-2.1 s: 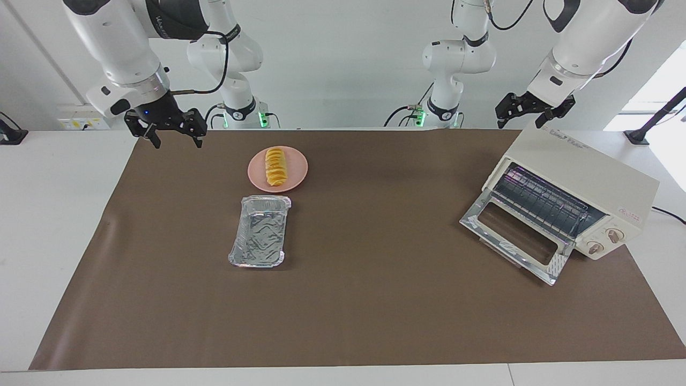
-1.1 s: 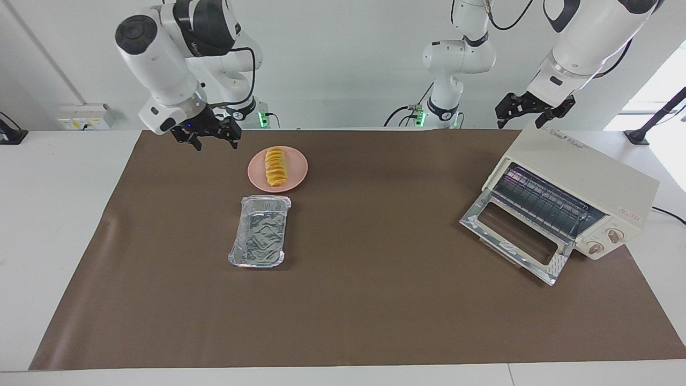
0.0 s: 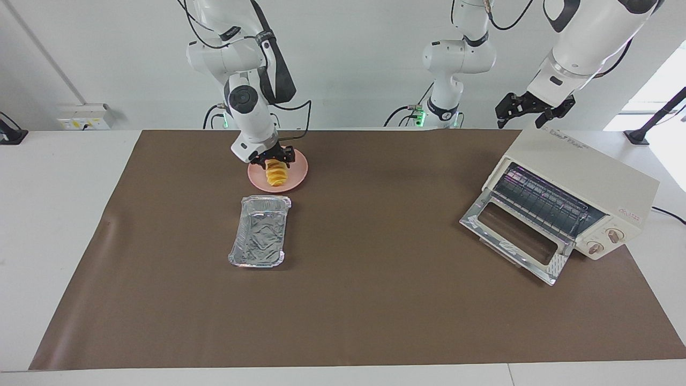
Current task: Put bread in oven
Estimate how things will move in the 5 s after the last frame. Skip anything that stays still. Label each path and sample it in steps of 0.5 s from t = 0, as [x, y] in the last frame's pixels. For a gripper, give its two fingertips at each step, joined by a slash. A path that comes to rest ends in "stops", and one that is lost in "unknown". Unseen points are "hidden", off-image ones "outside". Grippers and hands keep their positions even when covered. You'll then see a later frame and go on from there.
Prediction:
yellow ridged bread loaf: [275, 166] [279, 167] [282, 162] [265, 183] [267, 221] [270, 229] [272, 231] [272, 233] [271, 233] [268, 236] [283, 242]
aluminium foil tray: [260, 231] [260, 231] [260, 231] [260, 231] [260, 231] [261, 231] [262, 231] [263, 231] [262, 230] [260, 232] [276, 238]
robot's right gripper: [264, 168]/[287, 166] [278, 167]/[282, 167] [280, 158]/[282, 157] [263, 184]/[265, 184] [263, 222]/[265, 222] [266, 230]/[268, 230] [261, 232]/[270, 231] [225, 229]/[255, 228] [225, 225]/[246, 225] [239, 226]/[239, 226] [266, 230]/[267, 230]

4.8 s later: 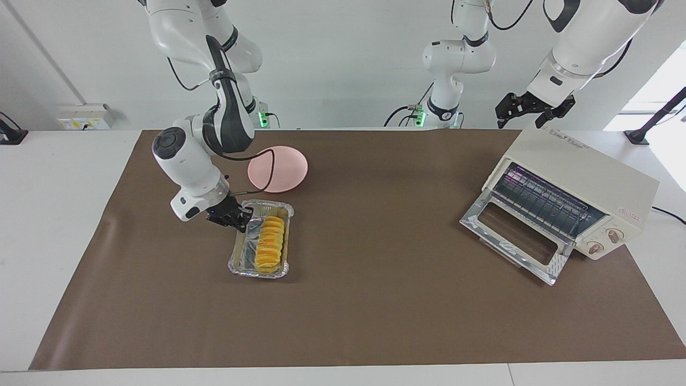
yellow ridged bread loaf: [270, 243] [314, 240] [387, 245] stops
aluminium foil tray: [263, 239] [307, 235] [384, 241] stops
robot's left gripper: [503, 126]/[538, 125] [503, 126]/[538, 125] [503, 126]/[538, 125] [503, 126]/[538, 125] [504, 129]/[540, 128] [482, 142]/[517, 143] [376, 207]/[410, 204] [347, 229]/[377, 227] [346, 229]/[374, 227] [346, 231]/[364, 229] [354, 233]/[364, 231]
robot's right gripper: [246, 231]/[247, 231] [336, 224]/[337, 224] [360, 235]/[361, 235] [354, 235]/[368, 234] [286, 214]/[320, 212] [180, 169]/[218, 167] [152, 150]/[191, 150] [143, 150]/[183, 151] [133, 150]/[172, 151] stops

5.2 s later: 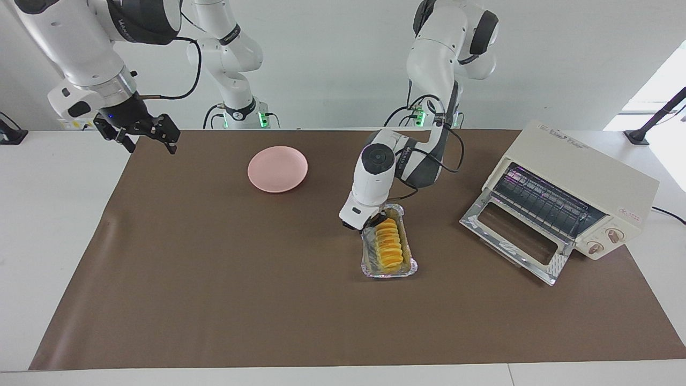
yellow ridged bread loaf: [389, 244] [397, 234] [477, 232] [508, 219] [528, 207] [537, 200] stops
aluminium foil tray: [386, 241] [397, 233] [476, 231] [507, 220] [530, 211] [538, 204] stops
robot's left gripper: [360, 232]/[360, 232] [372, 226]/[372, 226] [438, 227]/[438, 227] [485, 225]/[486, 224] [507, 220]/[507, 219] [514, 211]/[514, 211] [520, 207]/[520, 206] [520, 207]/[520, 206] [519, 214]/[529, 199] [517, 222]/[536, 199] [533, 197]/[559, 178]

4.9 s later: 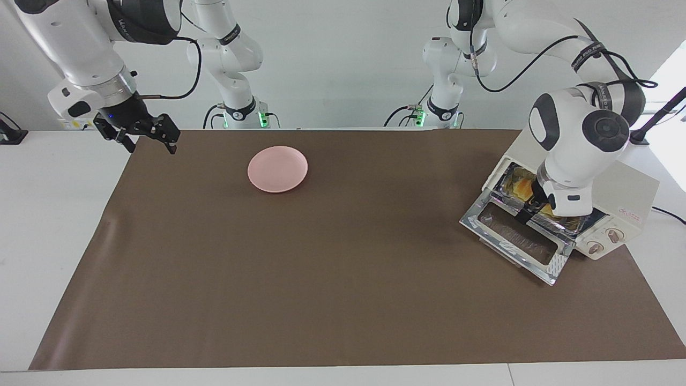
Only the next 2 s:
robot's left gripper: [529, 209]/[553, 188] [536, 155]/[568, 144] [529, 130]/[564, 126] [522, 123]/[556, 120] [519, 126]/[554, 124]

